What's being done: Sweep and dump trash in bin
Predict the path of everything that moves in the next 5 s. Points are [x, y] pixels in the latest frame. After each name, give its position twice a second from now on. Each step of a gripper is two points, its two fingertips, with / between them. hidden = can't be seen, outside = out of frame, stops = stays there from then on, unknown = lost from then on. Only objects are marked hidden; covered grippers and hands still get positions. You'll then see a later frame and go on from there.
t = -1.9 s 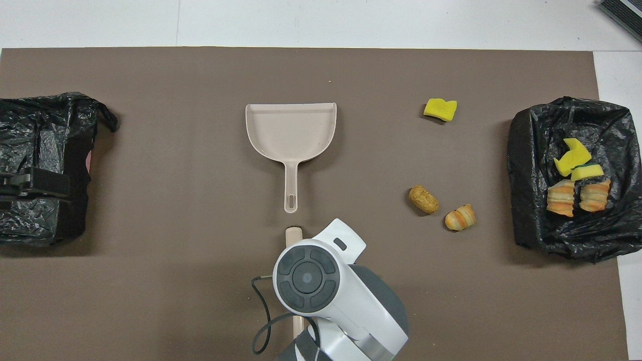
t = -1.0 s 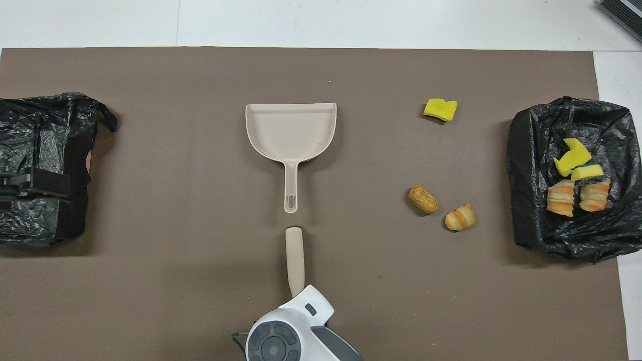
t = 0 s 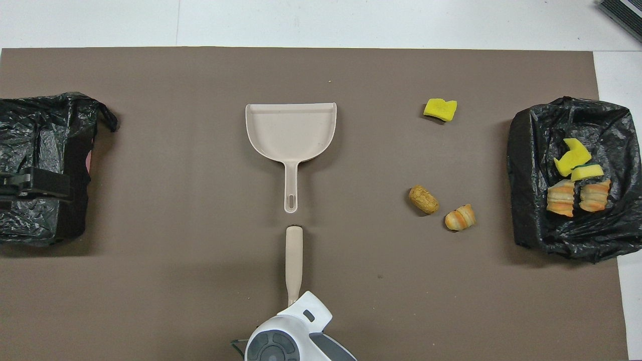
beige hand brush: [293, 290] [308, 288] [370, 280] [429, 266] [460, 267] [457, 251] [435, 221] hidden [478, 243] [454, 244] [416, 231]
brown bread nugget: [423, 200] [423, 200] [423, 200] [423, 200] [423, 200] [423, 200] [416, 193] [414, 191] [414, 192] [409, 189] [381, 173]
striped croissant piece: [459, 218] [459, 218] [459, 218] [459, 218] [459, 218] [459, 218] hidden hidden [453, 211] [437, 206] [402, 193]
robot's left gripper: [65, 194]/[4, 203] [66, 194]/[5, 202] [70, 194]/[10, 194] [192, 171]/[140, 170] [289, 171]/[248, 173] [305, 193]/[267, 193] [301, 185]/[262, 185] [304, 187]/[267, 186] [300, 185]/[271, 184] [286, 180]/[274, 177] [241, 177]/[233, 167]
robot's right gripper: [299, 327]/[288, 327] [301, 326]/[290, 324] [365, 323]/[353, 319] [421, 300]/[409, 295] [454, 305]/[443, 299] [448, 286]/[437, 281] [425, 253]/[414, 248] [427, 249]/[416, 245] [476, 265]/[465, 261] [457, 280]/[446, 276] [414, 267]/[402, 264]

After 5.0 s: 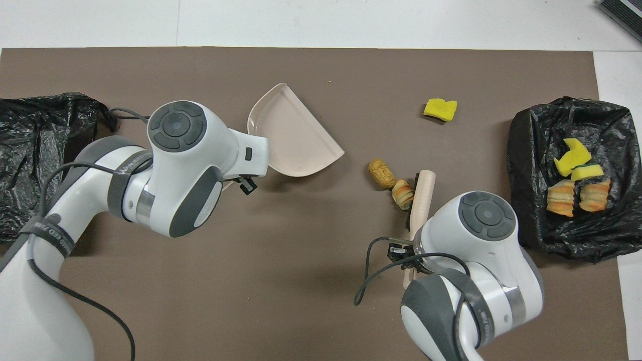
beige dustpan: [283, 143] [279, 175] [285, 186] [288, 193] stops
beige hand brush: [416, 232] [409, 205] [451, 173] [482, 147] [479, 141] [439, 160] [396, 180] [361, 192] [339, 201] [347, 201] [369, 202]
yellow and green sponge piece: [440, 109] [440, 109] [440, 109] [440, 109] [437, 110] [397, 120] [349, 146] [325, 152] [309, 156] [303, 164] [301, 172]
brown bread nugget: [381, 173] [374, 167] [374, 167] [374, 167] [374, 167] [374, 167] [363, 172] [341, 177] [327, 179] [342, 174] [354, 170]
robot's left gripper: [243, 176]/[234, 166] [229, 196]/[224, 184] [241, 211]/[237, 199] [241, 216]/[236, 204] [240, 217]/[235, 205] [243, 217]/[238, 206] [242, 217]/[237, 206] [242, 217]/[236, 206] [242, 216]/[237, 205] [246, 218]/[239, 208] [246, 221]/[240, 210]
robot's right gripper: [414, 267]/[403, 264] [409, 240]/[397, 238] [462, 192]/[450, 191] [498, 173]/[486, 175] [494, 166]/[483, 168] [459, 183]/[449, 187] [415, 205]/[405, 210] [370, 225]/[360, 229] [348, 240]/[338, 243] [340, 248]/[329, 252] [382, 240]/[371, 242]

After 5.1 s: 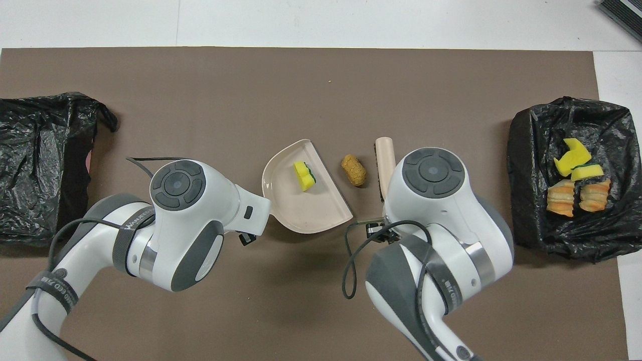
beige hand brush: [390, 203] [427, 216] [428, 221] [380, 221] [343, 229] [332, 229] [349, 204] [366, 170] [358, 169] [337, 186] [317, 222]
yellow and green sponge piece: [305, 175] [309, 181] [310, 183] [310, 183] [308, 183] [301, 183] [300, 182] [299, 181] [299, 179] [297, 176] [288, 180]
brown bread nugget: [353, 169] [353, 169] [353, 169] [342, 167] [327, 159] [326, 160] [325, 160] [325, 158] [323, 158] [317, 157] [315, 164]
striped croissant piece: hidden [400, 191] [400, 191] [362, 190] hidden hidden [319, 195] [318, 194] [318, 191] [316, 187] [292, 203]
robot's right gripper: [401, 238]/[389, 239] [442, 247]/[431, 247] [438, 255]/[427, 255] [389, 253]/[379, 255] [352, 266]/[341, 268] [342, 270]/[331, 272] [355, 245]/[344, 246] [380, 208]/[369, 210] [368, 202]/[358, 205] [349, 219]/[339, 222] [332, 258]/[321, 260]

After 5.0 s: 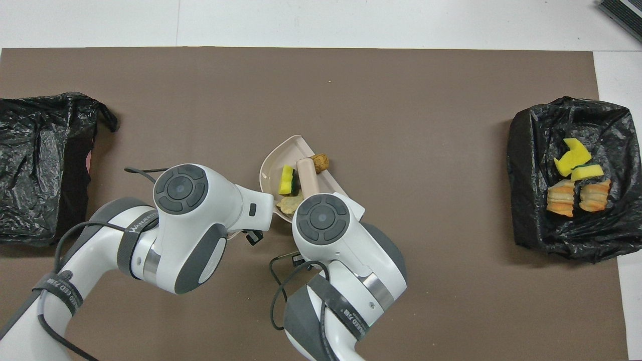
beige dustpan: [288, 189] [279, 176] [250, 149] [188, 141] [49, 129] [14, 152] hidden hidden hidden [3, 154] [26, 97]
beige hand brush: [317, 222] [326, 233] [332, 233] [321, 249] [291, 283] [295, 287] stops
yellow and green sponge piece: [289, 180] [274, 169] [243, 143] [181, 134] [33, 122] hidden hidden hidden [3, 183] [20, 173] [17, 171]
brown bread nugget: [315, 164] [304, 164] [272, 130] [208, 117] [64, 96] hidden hidden hidden [48, 140] stops
striped croissant piece: [292, 204] [284, 189] [257, 162] [197, 153] [58, 137] hidden hidden hidden [44, 197] stops
robot's left gripper: [252, 223]/[244, 213] [246, 216]/[237, 207] [221, 193]/[211, 186] [156, 189]/[145, 183] [4, 185]/outside outside outside outside outside outside outside
robot's right gripper: [332, 257]/[321, 260] [344, 272]/[333, 274] [344, 272]/[333, 273] [327, 289]/[315, 289] [298, 323]/[287, 324] [303, 326]/[293, 326] [303, 324]/[292, 325] [304, 324]/[291, 324] [311, 309]/[278, 309] [362, 272]/[318, 264] [448, 234]/[401, 223]

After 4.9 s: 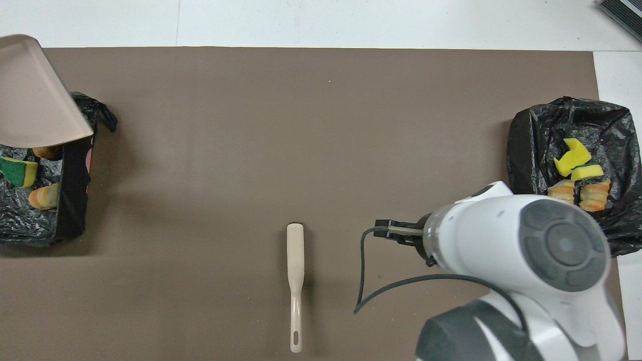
beige dustpan: [16, 105] [73, 57] [210, 97] [302, 134] [319, 151] [319, 156] stops
robot's left gripper: outside [36, 106]/[19, 99] [222, 153]/[207, 151] [300, 178]/[287, 177] [317, 196]/[304, 194] [328, 198]/[296, 197] [300, 176]/[262, 178] [219, 171]/[178, 170] [130, 169]/[81, 170] [103, 165]/[48, 166] [64, 169]/[2, 173]
robot's right gripper: [434, 241]/[387, 231] [480, 210]/[429, 200] [523, 170]/[467, 161] [572, 128]/[515, 118] [596, 133]/[537, 121] [585, 163]/[528, 151] [588, 184]/[529, 176] [578, 186]/[519, 180] [590, 182]/[531, 173] stops

